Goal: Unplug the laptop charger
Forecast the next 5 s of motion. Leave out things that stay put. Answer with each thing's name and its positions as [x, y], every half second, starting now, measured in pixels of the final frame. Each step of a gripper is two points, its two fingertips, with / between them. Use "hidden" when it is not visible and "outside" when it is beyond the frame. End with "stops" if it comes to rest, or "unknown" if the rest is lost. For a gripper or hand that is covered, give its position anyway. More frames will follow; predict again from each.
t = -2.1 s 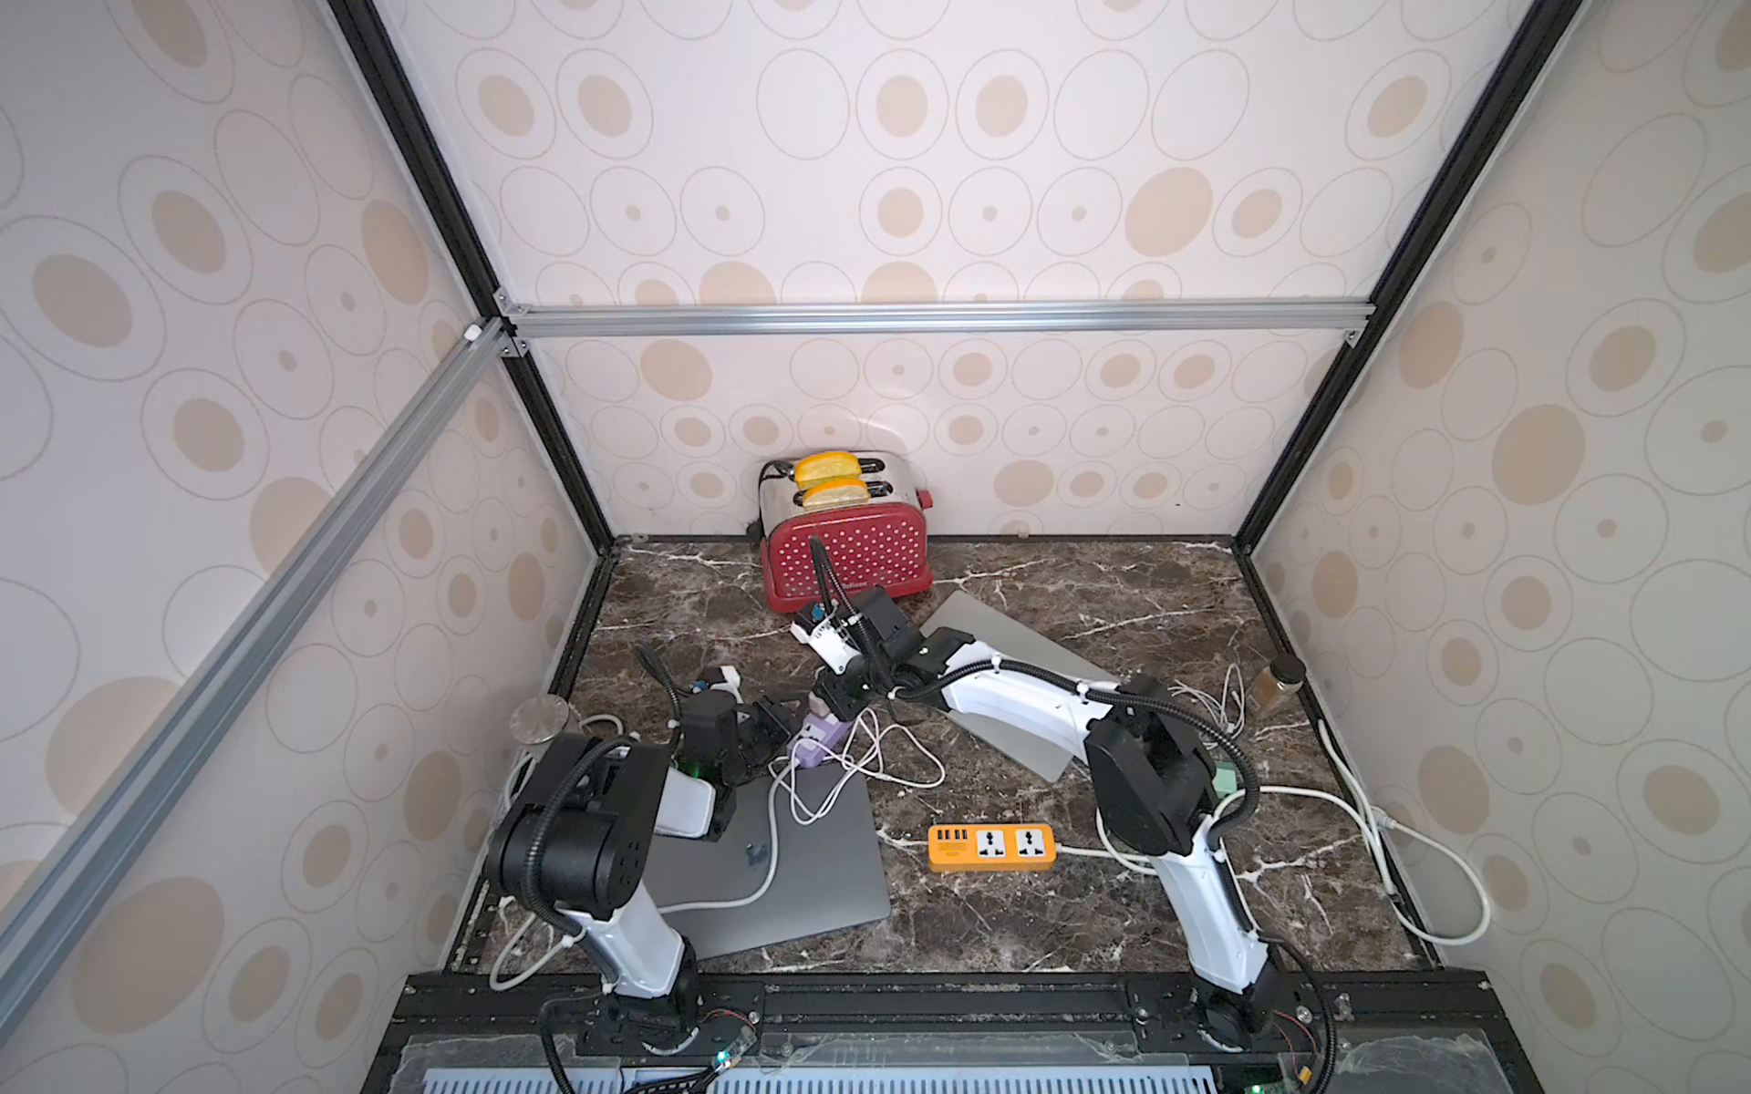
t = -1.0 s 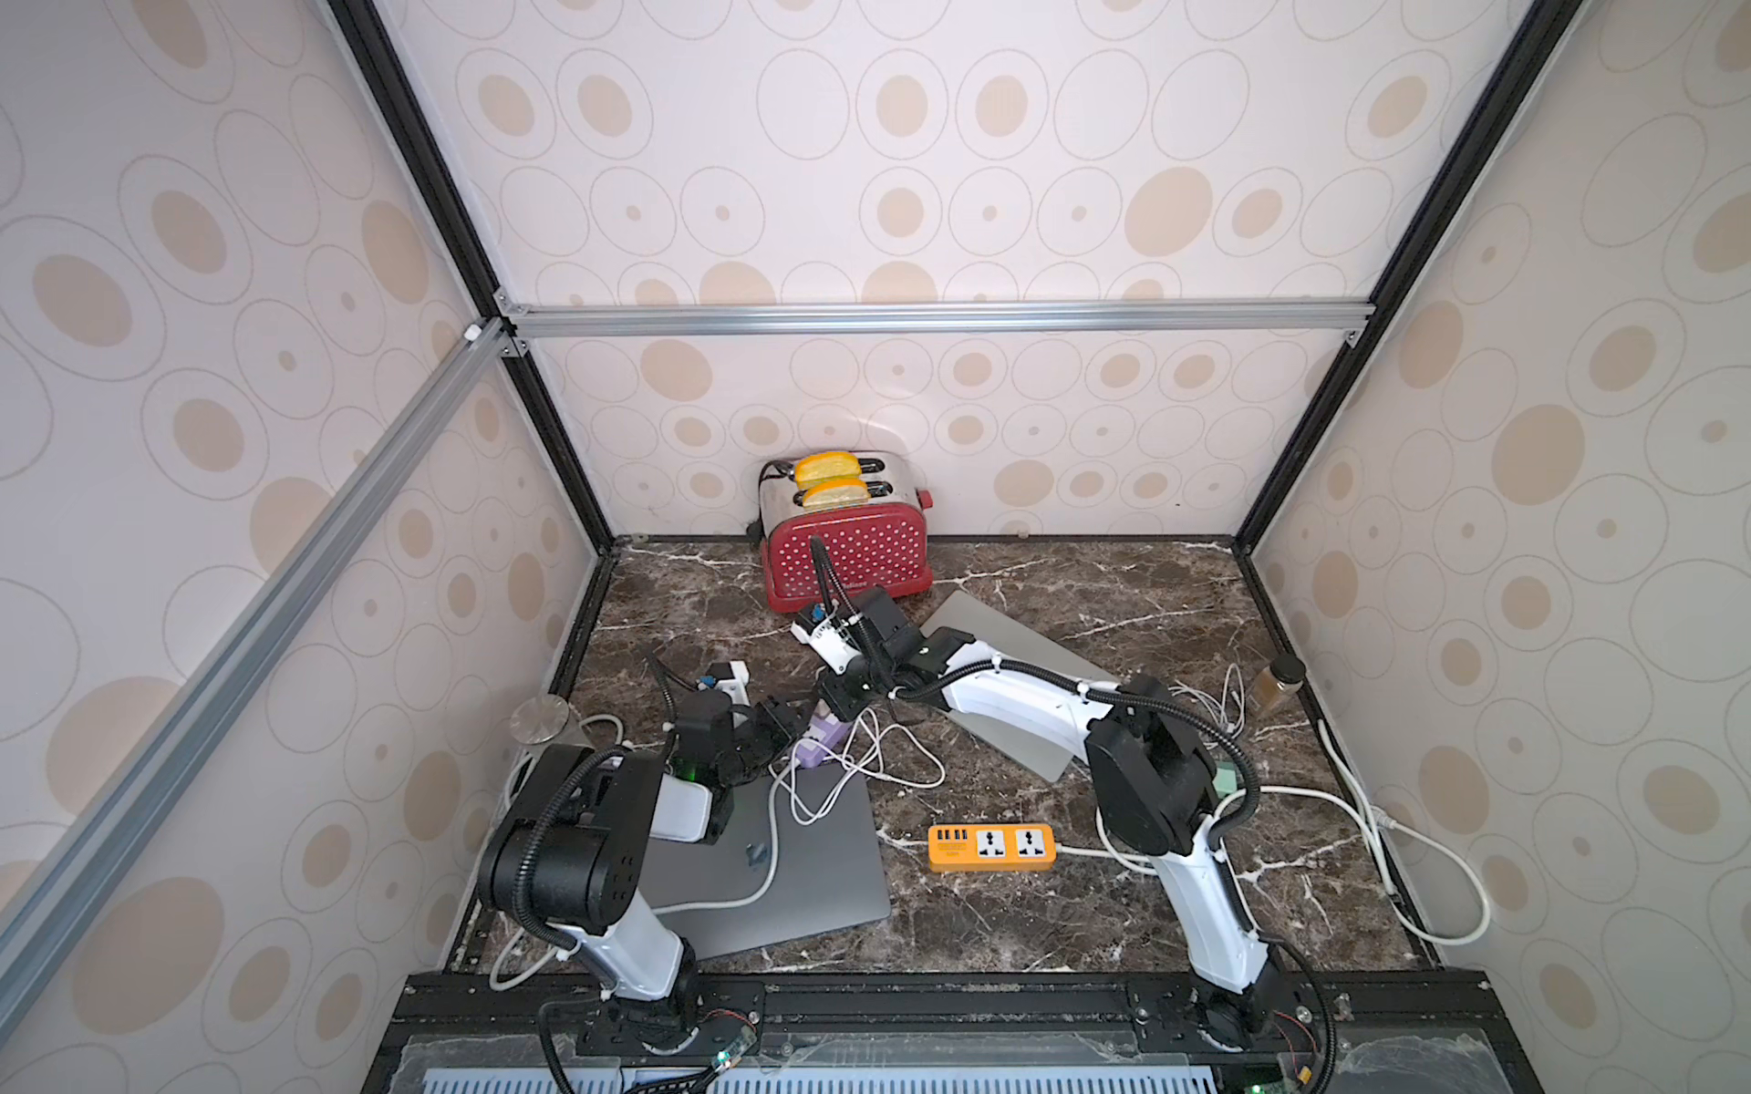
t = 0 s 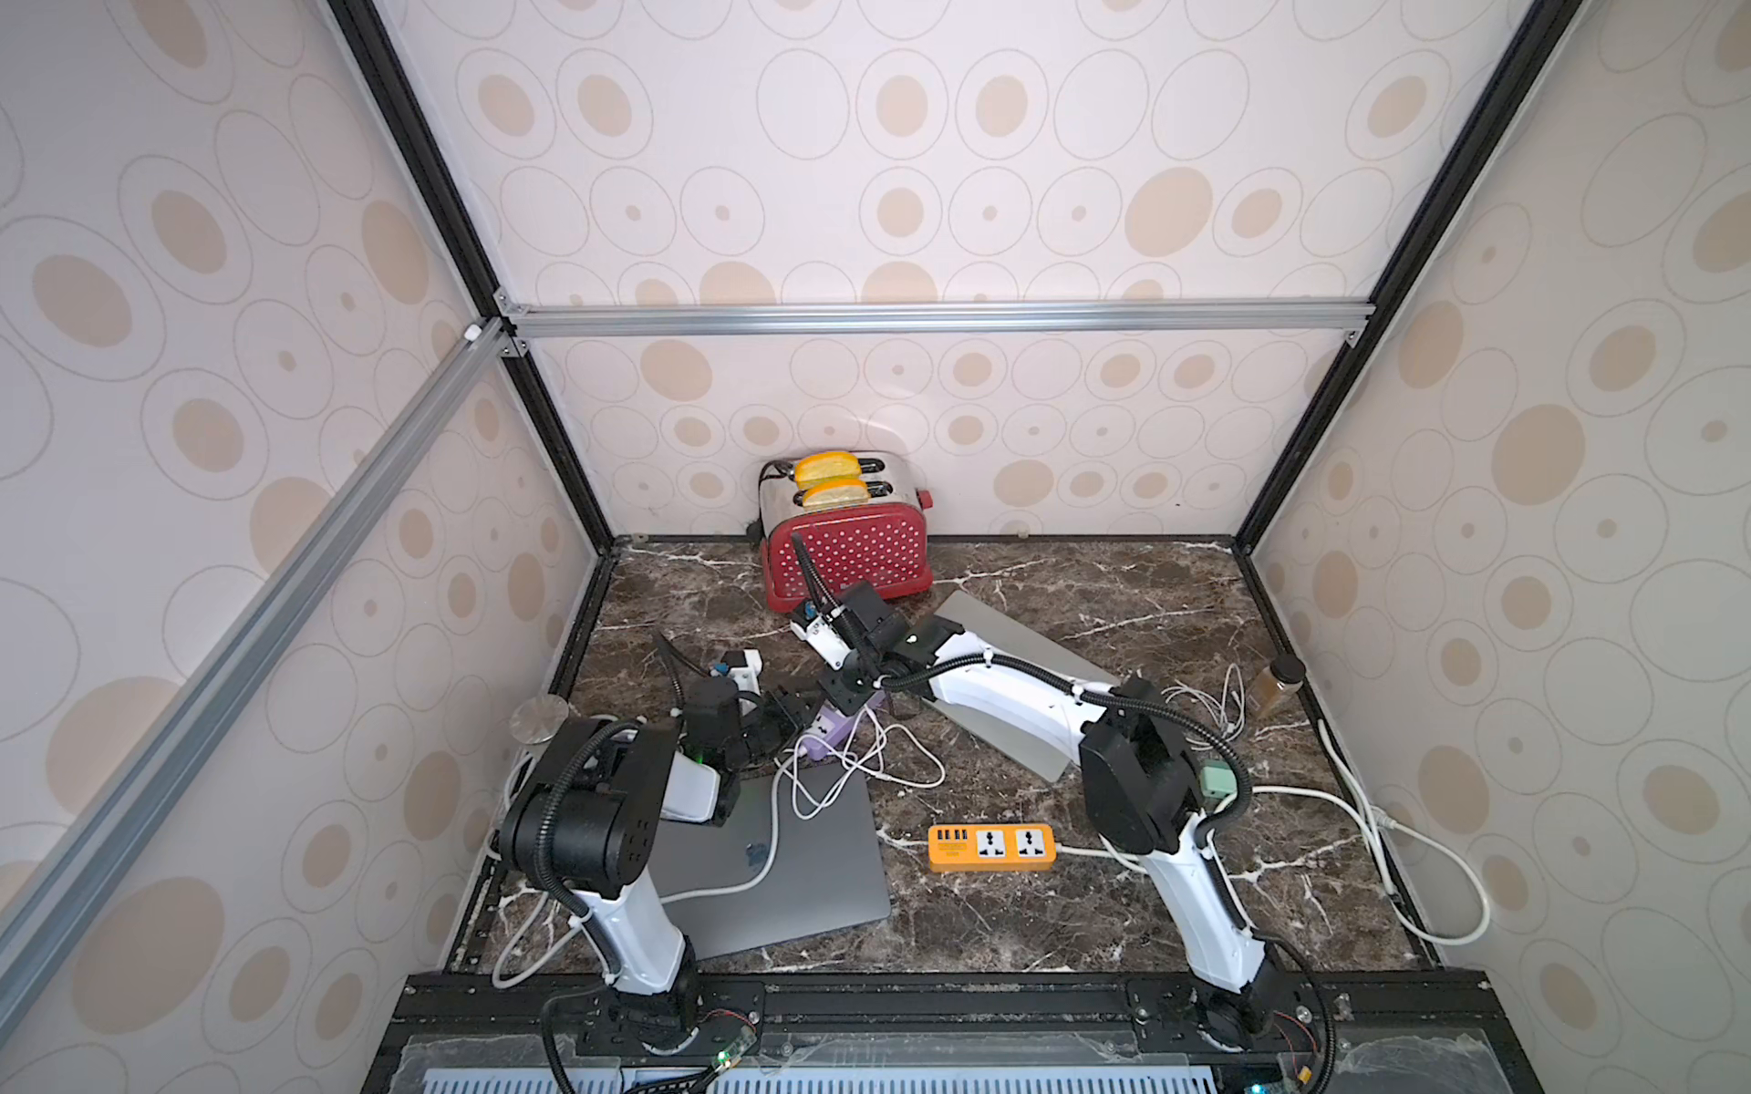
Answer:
robot's left gripper: [818, 706]/[829, 693] [818, 705]/[829, 693] [818, 704]/[829, 692] [818, 703]/[829, 691] [812, 717]/[824, 703] [806, 723]/[820, 709] [770, 707]/[794, 699] [783, 705]/[808, 708] [791, 697]/[817, 703] [799, 691]/[823, 696] [811, 685]/[827, 690]

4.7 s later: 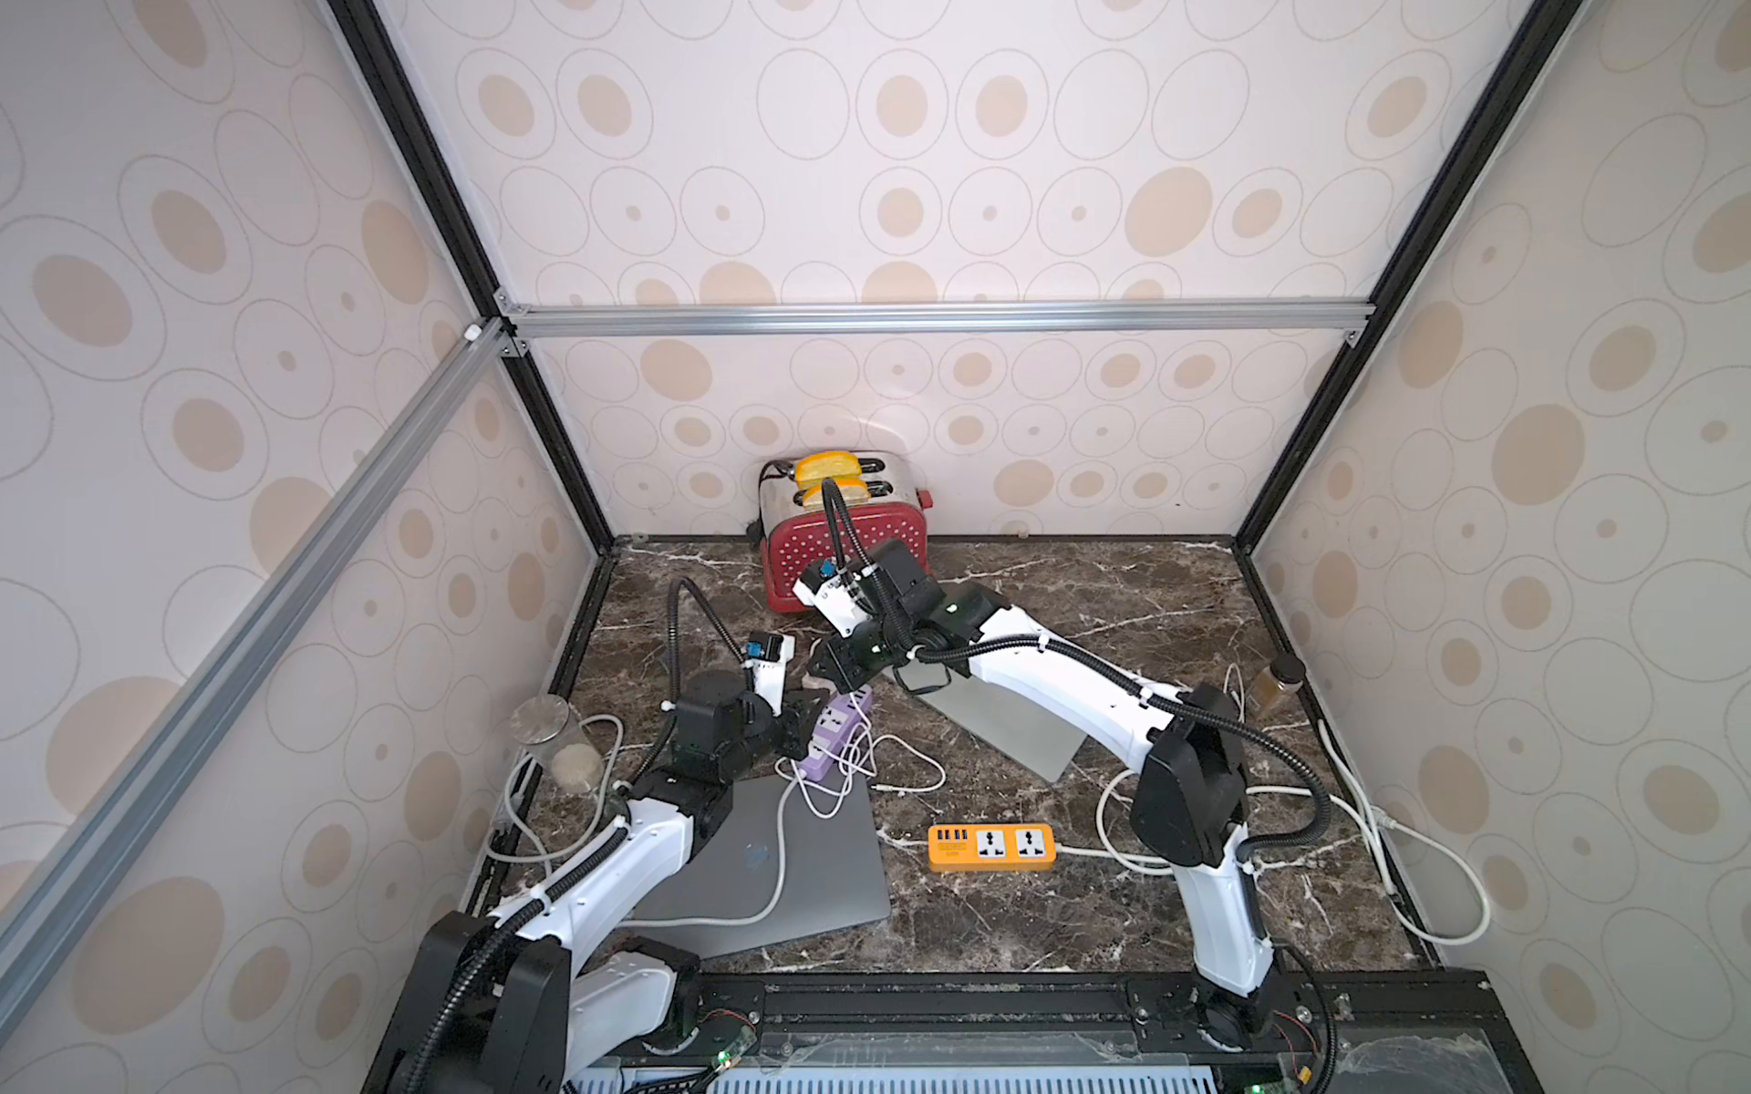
pink charger plug: [818, 684] [823, 678] [823, 678] [827, 683] [830, 679] [836, 678] [848, 686] [856, 696] stops
robot's left gripper: [808, 689]/[824, 693] [811, 684]/[828, 689] [814, 684]/[831, 690] [813, 688]/[830, 695] [816, 678]/[832, 686] [825, 683]/[841, 691] [833, 693]/[850, 701] [843, 699]/[859, 710] [840, 703]/[856, 714] [838, 703]/[853, 715] [821, 722]/[836, 734]
robot's right gripper: [809, 669]/[813, 666] [815, 666]/[819, 663] [824, 667]/[828, 663] [824, 669]/[828, 666] [830, 659]/[834, 656] [841, 665]/[845, 662] [855, 674]/[858, 672] [871, 683]/[874, 681] [872, 689]/[875, 688] [874, 686]/[882, 682] [888, 675]/[905, 667]

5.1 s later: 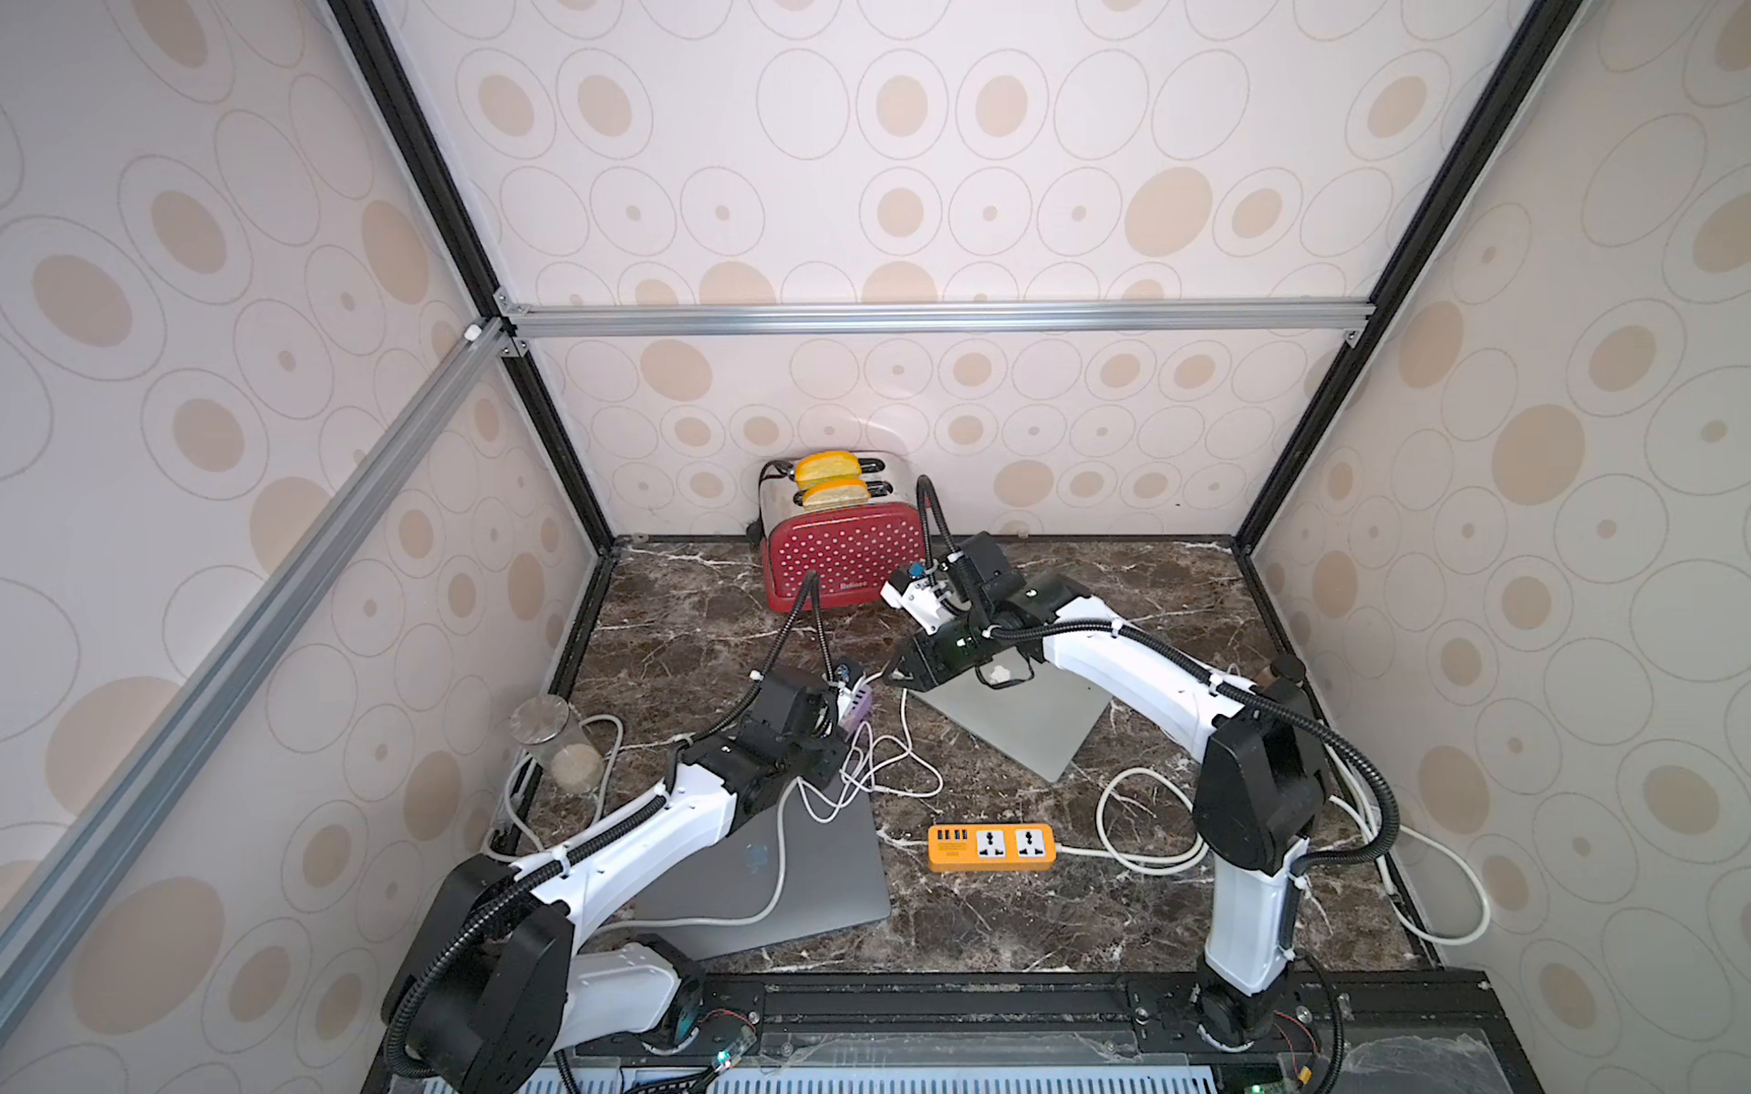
robot's left gripper: [823, 721]/[839, 733] [832, 720]/[848, 729] [836, 720]/[852, 728] [836, 718]/[853, 726] [834, 718]/[851, 726] [832, 718]/[848, 726] [830, 713]/[847, 721] [834, 711]/[851, 720] [836, 704]/[852, 712] [831, 690]/[848, 698] [844, 685]/[859, 694]
robot's right gripper: [885, 681]/[901, 673] [877, 698]/[893, 690] [852, 703]/[864, 696] [847, 693]/[854, 689] [846, 694]/[850, 692] [850, 692]/[853, 691] [848, 686]/[852, 684] [854, 685]/[858, 684] [857, 680]/[861, 678] [850, 663]/[853, 662] [865, 659]/[868, 657]

